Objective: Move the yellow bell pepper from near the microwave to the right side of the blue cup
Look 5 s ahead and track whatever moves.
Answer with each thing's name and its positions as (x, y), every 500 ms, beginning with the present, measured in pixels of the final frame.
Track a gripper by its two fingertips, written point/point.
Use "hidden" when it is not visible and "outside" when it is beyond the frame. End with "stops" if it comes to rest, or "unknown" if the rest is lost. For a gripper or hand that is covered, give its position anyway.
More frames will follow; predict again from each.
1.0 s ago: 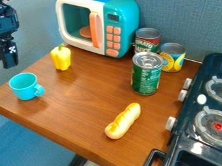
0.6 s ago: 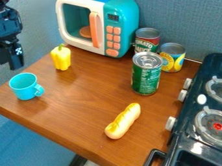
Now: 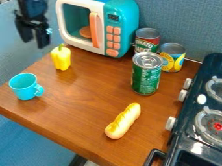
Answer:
yellow bell pepper: (61, 58) (61, 58) (61, 58) (61, 58) (62, 58) (63, 58) (63, 59) (59, 62) (61, 72) (63, 83) (61, 93)
black robot gripper: (28, 41)/(44, 46) (40, 36)/(56, 41) (45, 39)/(61, 44) (50, 41)/(65, 47) (53, 43)/(65, 48) (57, 45)/(64, 48) (60, 47)/(63, 48) (55, 49)/(58, 50) (56, 58)/(59, 59) (59, 69)/(62, 70) (60, 79)/(62, 80)

